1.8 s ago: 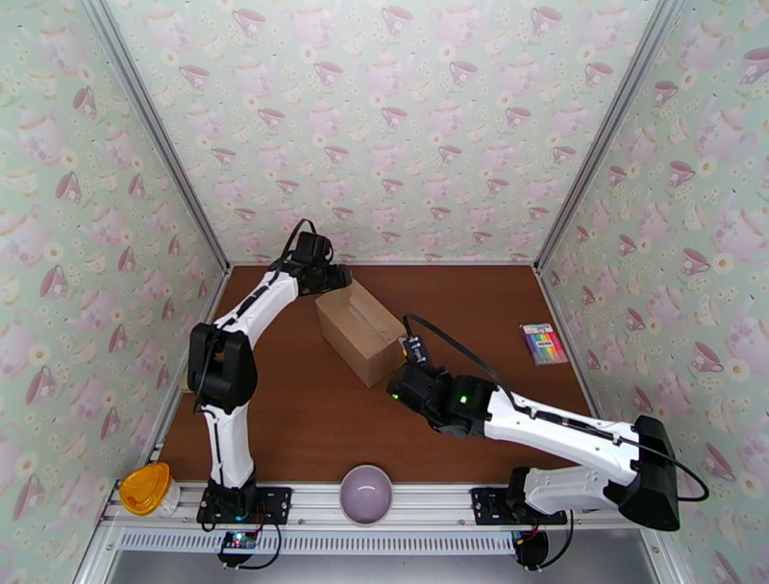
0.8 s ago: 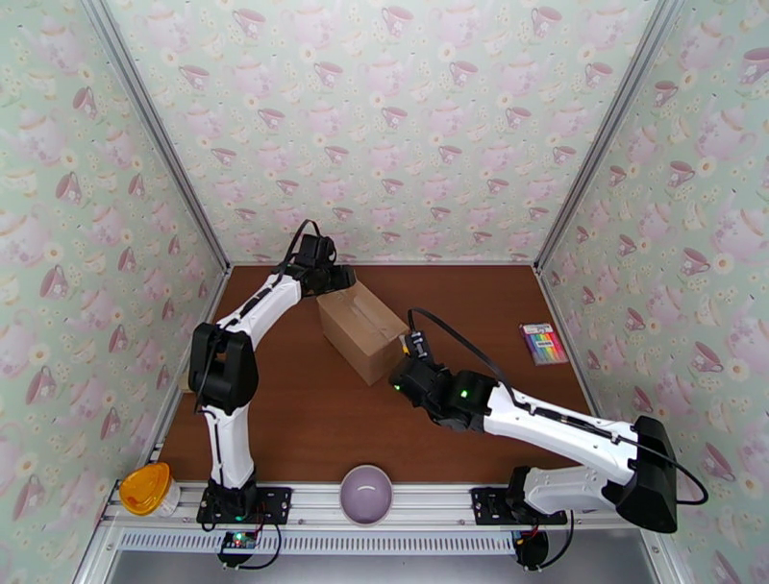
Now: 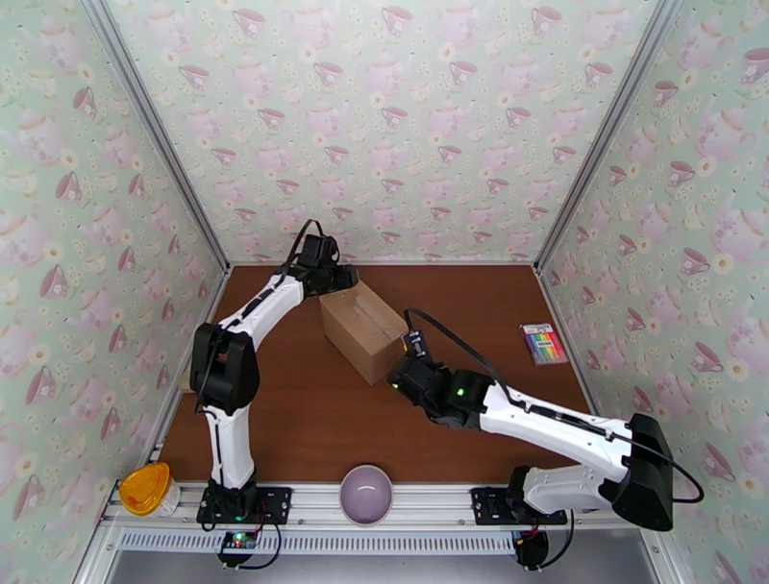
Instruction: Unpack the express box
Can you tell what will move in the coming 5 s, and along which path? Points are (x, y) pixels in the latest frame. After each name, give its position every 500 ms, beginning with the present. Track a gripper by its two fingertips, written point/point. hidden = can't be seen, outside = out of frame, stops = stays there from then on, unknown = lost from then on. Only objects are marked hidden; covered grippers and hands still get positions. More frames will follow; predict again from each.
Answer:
yellow and black utility knife: (410, 353) (407, 353) (404, 353) (403, 353) (402, 354) (404, 354) (402, 350) (398, 341) (398, 341) (394, 344) (390, 348)
left gripper: (356, 275)/(357, 282) (363, 278)/(363, 285) (365, 269)/(365, 276) (341, 302)/(342, 309) (351, 343)/(353, 350) (360, 353)/(363, 360) (361, 352)/(364, 359) (361, 350)/(363, 357) (359, 350)/(362, 357) (362, 351)/(364, 358) (366, 349)/(369, 356)
right gripper: (406, 358)/(416, 356) (404, 357)/(413, 354) (400, 357)/(410, 354) (400, 357)/(410, 354) (400, 359)/(410, 355) (401, 359)/(410, 356) (399, 354)/(408, 351) (394, 346)/(404, 344) (394, 345)/(404, 342) (390, 347)/(400, 345) (386, 351)/(396, 349)

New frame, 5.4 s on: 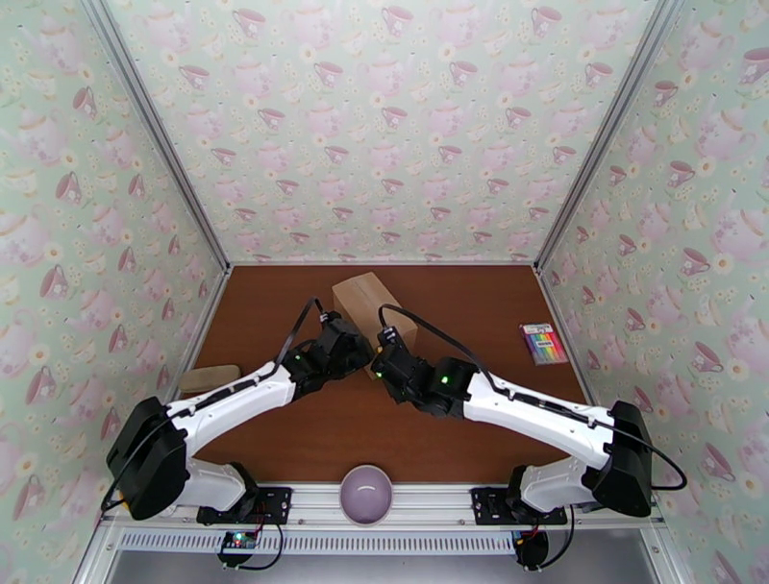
brown cardboard box: (375, 324) (375, 324) (375, 324) (377, 325) (372, 321) (367, 317) (367, 317) (367, 317) (367, 317) (360, 326) (361, 332)
yellow and black utility knife: (383, 356) (383, 356) (383, 356) (386, 357) (395, 356) (412, 348) (419, 319) (425, 289) (413, 284) (397, 310) (409, 305)
left gripper: (370, 347)/(373, 354) (368, 332)/(370, 339) (378, 319)/(380, 326) (380, 310)/(382, 317) (374, 306)/(376, 313) (367, 297)/(369, 304) (347, 300)/(349, 306) (327, 302)/(330, 308) (327, 292)/(329, 298) (333, 298)/(334, 304) (344, 293)/(345, 299)
right gripper: (380, 358)/(389, 356) (380, 358)/(389, 356) (380, 358)/(389, 356) (383, 360)/(392, 357) (391, 360)/(401, 356) (408, 352)/(418, 348) (415, 322)/(424, 320) (422, 292)/(429, 292) (410, 286)/(417, 286) (393, 312)/(401, 313) (405, 308)/(413, 309)

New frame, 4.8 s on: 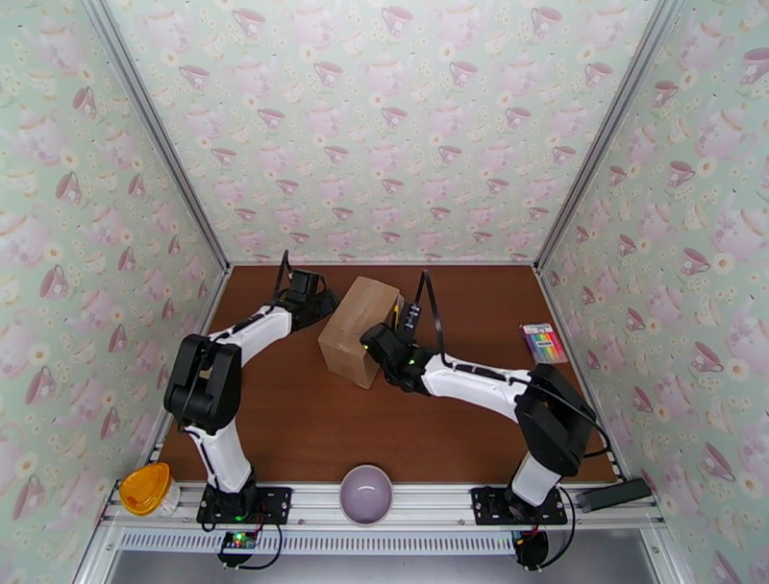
brown cardboard box: (358, 332) (367, 333) (374, 336) (373, 336) (373, 336) (373, 336) (375, 334) (368, 333) (359, 336) stops
yellow and black utility knife: (393, 318) (434, 286) (437, 282) (435, 276) (433, 272) (428, 273) (429, 281) (427, 296) (419, 316) (433, 308) (430, 293)
left gripper: (336, 298)/(338, 304) (354, 285)/(356, 292) (374, 282)/(374, 290) (340, 302)/(342, 310) (317, 325)/(320, 333) (336, 354)/(339, 362) (336, 346)/(338, 354) (321, 335)/(323, 342) (308, 324)/(310, 332) (306, 343)/(308, 351) (318, 350)/(320, 357)
right gripper: (388, 321)/(396, 322) (430, 290)/(439, 290) (434, 285)/(441, 285) (432, 279)/(439, 279) (429, 275)/(437, 274) (425, 277)/(432, 276) (426, 284)/(433, 283) (423, 299)/(430, 298) (416, 318)/(423, 318) (429, 311)/(436, 311) (427, 296)/(435, 295)

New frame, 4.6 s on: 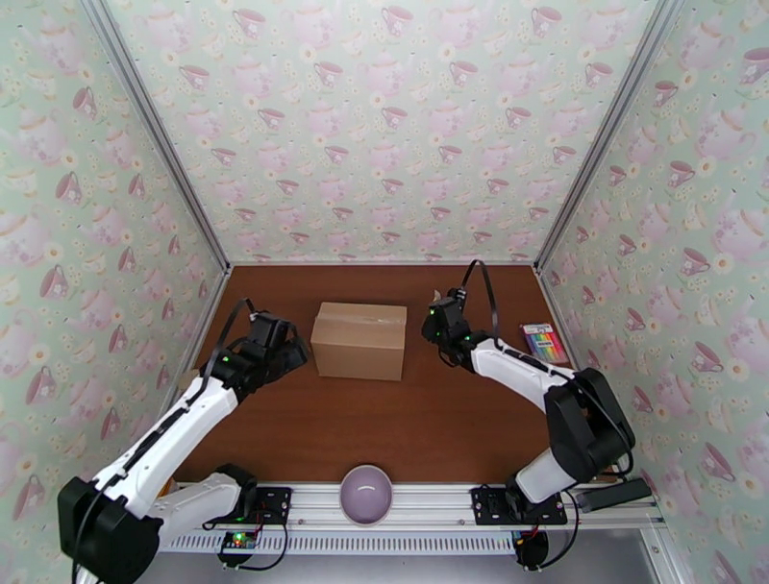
yellow and black utility knife: (436, 306) (428, 288) (419, 286) (413, 302) (420, 306) (421, 340) (410, 368) (407, 372) (405, 372) stops
left gripper: (305, 348)/(308, 356) (322, 350)/(325, 357) (330, 342)/(332, 349) (326, 325)/(328, 333) (323, 315)/(325, 322) (319, 311)/(321, 318) (326, 311)/(328, 318) (329, 312)/(331, 320) stops
right gripper: (433, 309)/(440, 309) (425, 291)/(433, 290) (417, 290)/(424, 289) (410, 305)/(418, 304) (416, 309)/(424, 308) (417, 343)/(426, 340) (407, 371)/(416, 368) (403, 375)/(413, 372) (401, 376)/(411, 372) stops

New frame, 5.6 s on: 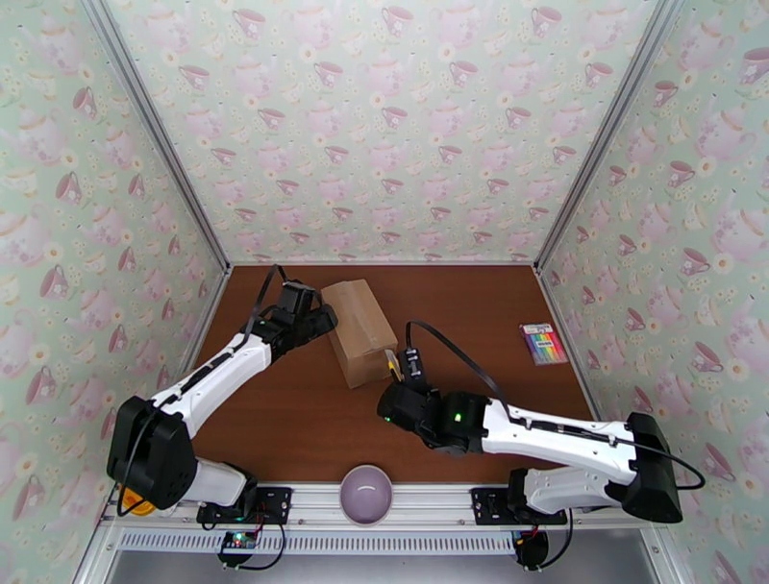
yellow and black utility knife: (398, 374) (396, 373) (394, 370) (393, 366) (390, 364) (386, 363) (383, 362) (382, 361) (379, 361) (375, 363) (372, 364)
left gripper: (333, 315)/(335, 322) (333, 315)/(335, 322) (333, 315)/(335, 322) (333, 316)/(335, 323) (332, 332)/(335, 339) (332, 351)/(334, 358) (335, 361)/(337, 369) (343, 359)/(345, 367) (349, 358)/(352, 366) (354, 356)/(356, 364) (357, 350)/(359, 357)
right gripper: (394, 377)/(404, 374) (393, 376)/(402, 373) (390, 374)/(400, 370) (389, 370)/(399, 367) (386, 368)/(396, 365) (382, 366)/(392, 364) (380, 365)/(389, 363) (378, 365)/(388, 362) (375, 365)/(385, 362) (371, 366)/(381, 364) (368, 368)/(378, 366)

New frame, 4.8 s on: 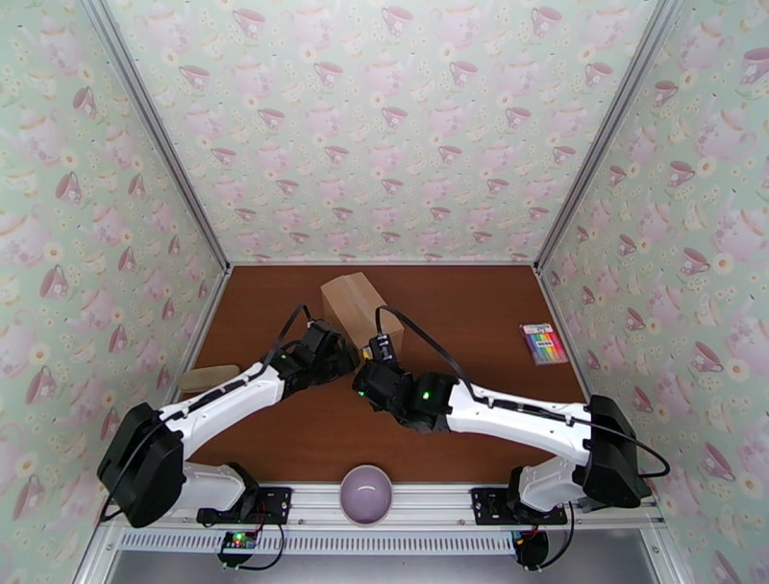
yellow and black utility knife: (371, 364) (372, 365) (373, 366) (378, 367) (400, 372) (423, 369) (451, 339) hidden hidden hidden (439, 347)
left gripper: (357, 356)/(359, 363) (356, 342)/(358, 349) (355, 327)/(358, 335) (354, 315)/(357, 322) (352, 310)/(355, 317) (350, 305)/(352, 312) (344, 297)/(346, 304) (336, 299)/(339, 306) (330, 300)/(333, 308) (329, 302)/(332, 310) (328, 308)/(330, 315)
right gripper: (368, 368)/(377, 365) (369, 369)/(378, 366) (369, 369)/(379, 367) (374, 371)/(384, 368) (396, 375)/(406, 372) (419, 372)/(428, 370) (446, 341)/(455, 342) (435, 344)/(442, 347) (435, 346)/(442, 350) (424, 320)/(436, 323) (415, 296)/(429, 298)

